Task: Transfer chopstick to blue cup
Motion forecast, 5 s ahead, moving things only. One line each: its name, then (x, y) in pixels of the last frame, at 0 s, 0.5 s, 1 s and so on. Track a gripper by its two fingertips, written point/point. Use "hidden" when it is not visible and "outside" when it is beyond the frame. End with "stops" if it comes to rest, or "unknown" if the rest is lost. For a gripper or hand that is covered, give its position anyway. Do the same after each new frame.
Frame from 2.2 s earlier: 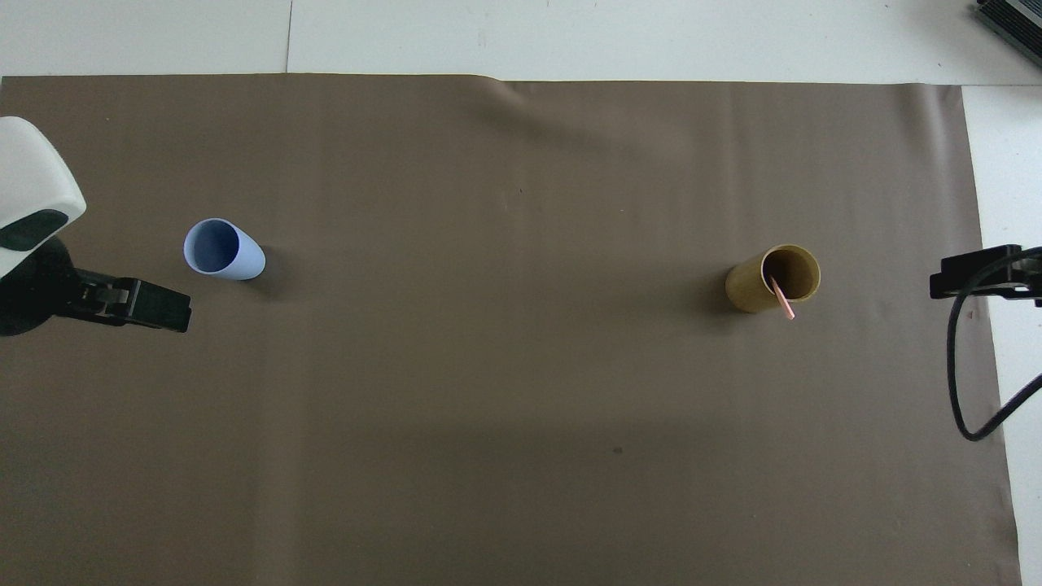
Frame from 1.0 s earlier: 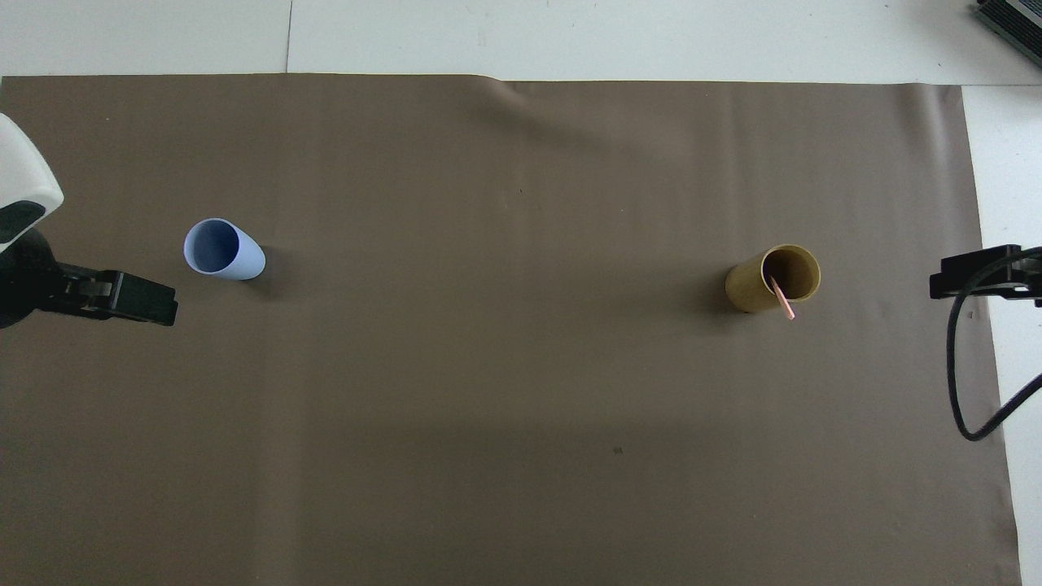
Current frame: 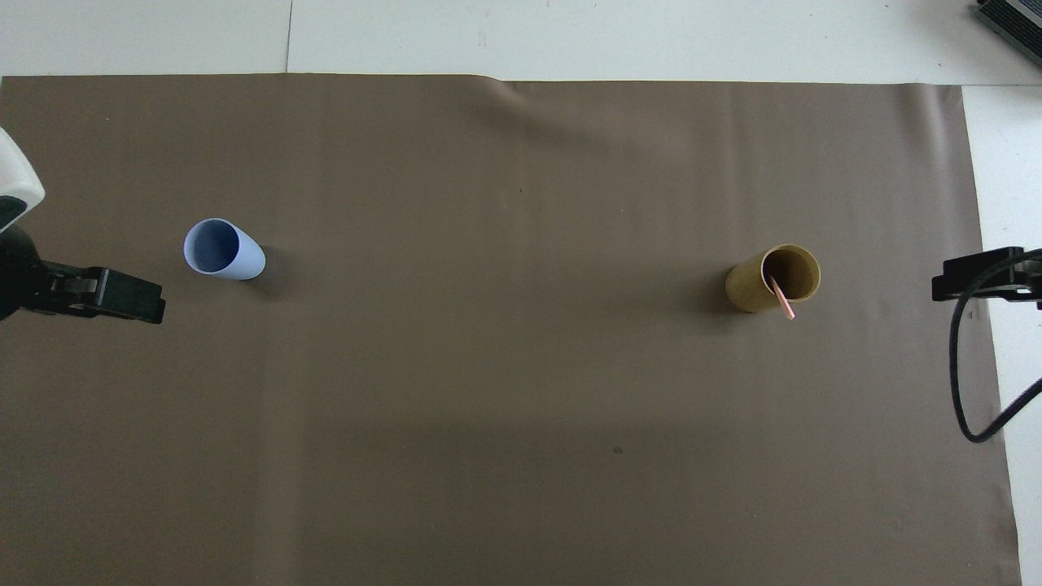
blue cup: (225, 249) (225, 249) (225, 249) (225, 249) (225, 249) (225, 249) (225, 249) (225, 249) (225, 249) (225, 249) (259, 248)
robot's left gripper: (152, 310)/(49, 303) (152, 310)/(50, 304) (152, 297)/(50, 290) (154, 286)/(52, 279) (122, 255)/(25, 252) (147, 228)/(71, 230) (185, 244)/(121, 249) (211, 256)/(150, 259) (219, 259)/(167, 261) (212, 258)/(188, 260) (218, 256)/(214, 257)

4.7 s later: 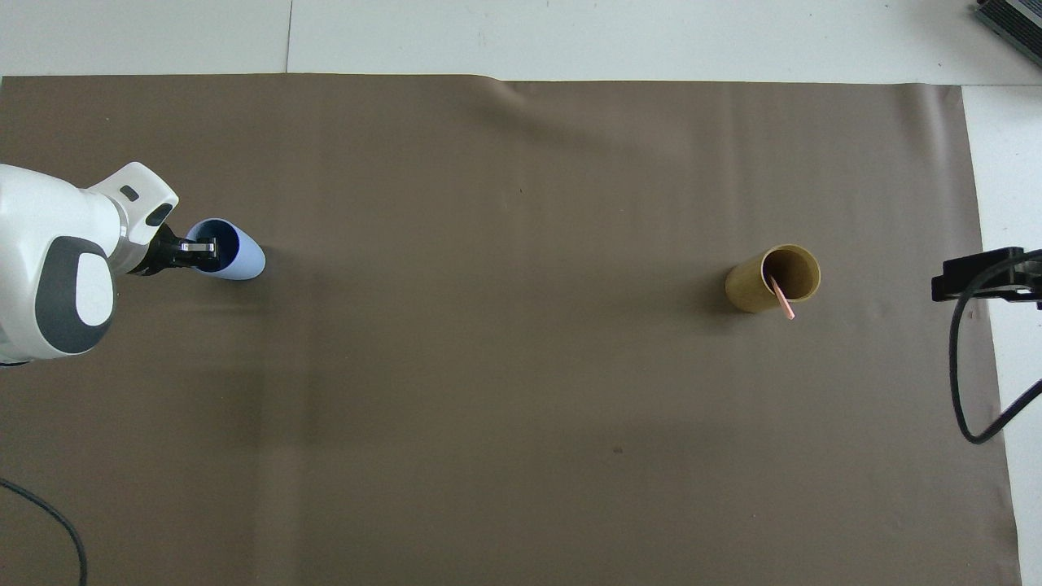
blue cup: (225, 249) (282, 248) (365, 264) (440, 293) (468, 311) (478, 321) (477, 329) stops
robot's left gripper: (206, 258)/(201, 258) (238, 251)/(235, 251) (334, 260)/(331, 261) (425, 298)/(422, 299) (443, 312)/(440, 312) (456, 326)/(453, 326) (474, 323)/(436, 330) (462, 305)/(397, 318) (297, 269)/(220, 267) (201, 280)/(106, 266) (193, 294)/(93, 278)
robot's right gripper: (1038, 298)/(941, 290) (1038, 298)/(941, 290) (1038, 298)/(941, 290) (1038, 298)/(941, 290) (1038, 298)/(941, 290) (1038, 298)/(941, 290) (1038, 298)/(941, 290) (1038, 298)/(941, 290) (1038, 302)/(941, 294) (939, 310)/(859, 283) (837, 302)/(780, 257)

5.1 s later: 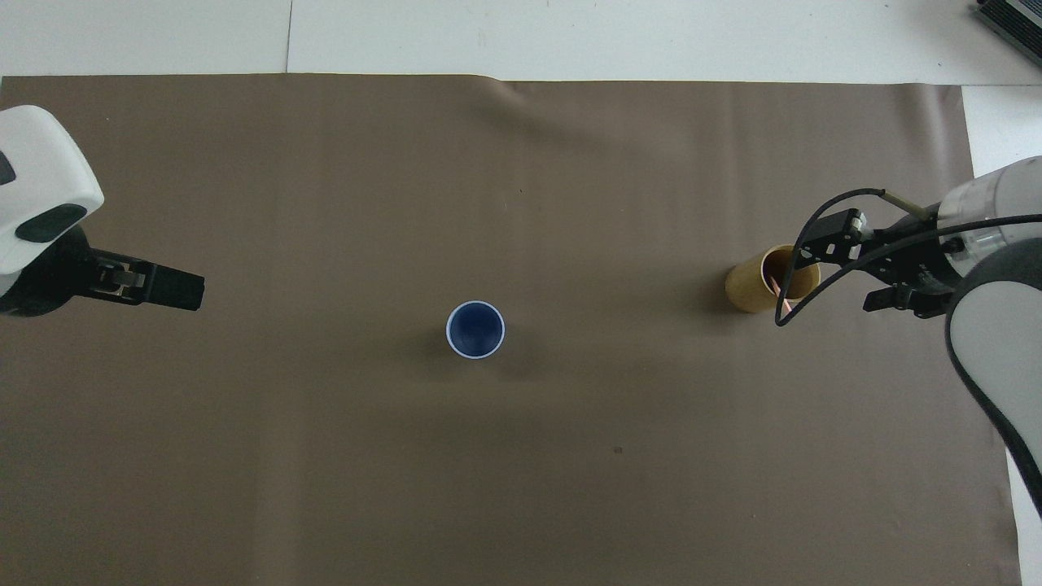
pink chopstick: (778, 291) (778, 291) (778, 291) (767, 290) (787, 288) (808, 291) (757, 309) (618, 335) (502, 348) (452, 347) (464, 354)
robot's left gripper: (193, 294)/(94, 278) (173, 289)/(75, 271) (157, 271)/(61, 254) (152, 271)/(55, 255) (147, 301)/(48, 294) (145, 306)/(45, 300) (144, 306)/(44, 298) (140, 300)/(40, 293) (134, 298)/(34, 292) stops
robot's right gripper: (831, 302)/(777, 256) (807, 310)/(758, 264) (793, 322)/(752, 288) (772, 313)/(767, 310) (797, 314)/(792, 310) (832, 315)/(827, 311) (764, 334)/(759, 328) (596, 344)/(591, 337) (456, 359)/(453, 352) (428, 361)/(425, 354) (442, 367)/(440, 360)

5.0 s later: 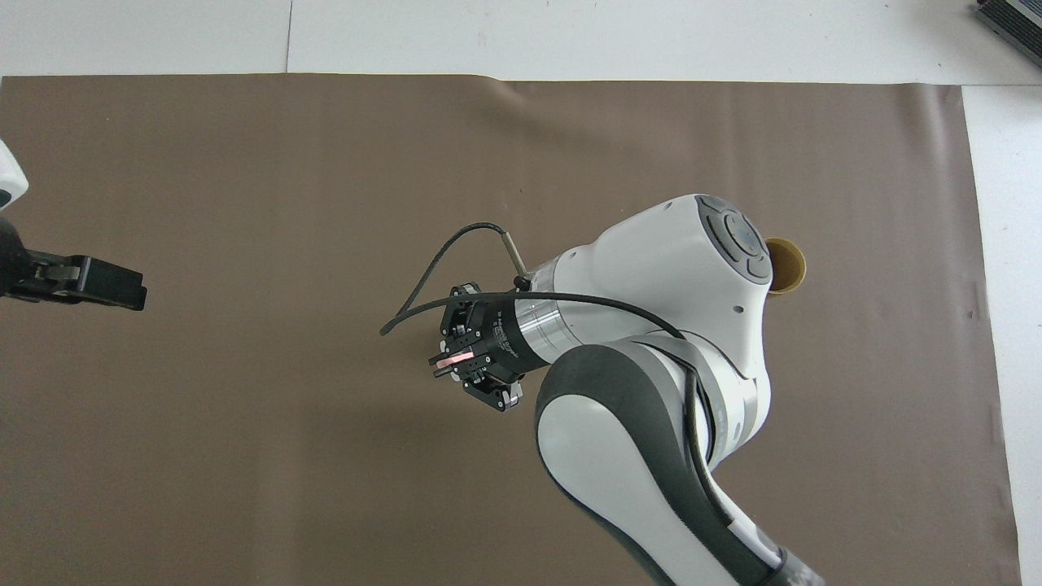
robot's right gripper: (442, 367)/(439, 360) (444, 353)/(442, 347) (481, 360)/(457, 312) (581, 292)/(542, 228) (730, 245)/(667, 206) (809, 255)/(727, 223) (945, 249)/(852, 215) outside/(964, 253) (1030, 284)/(935, 267) (1019, 312)/(922, 299) (1019, 312)/(922, 299)

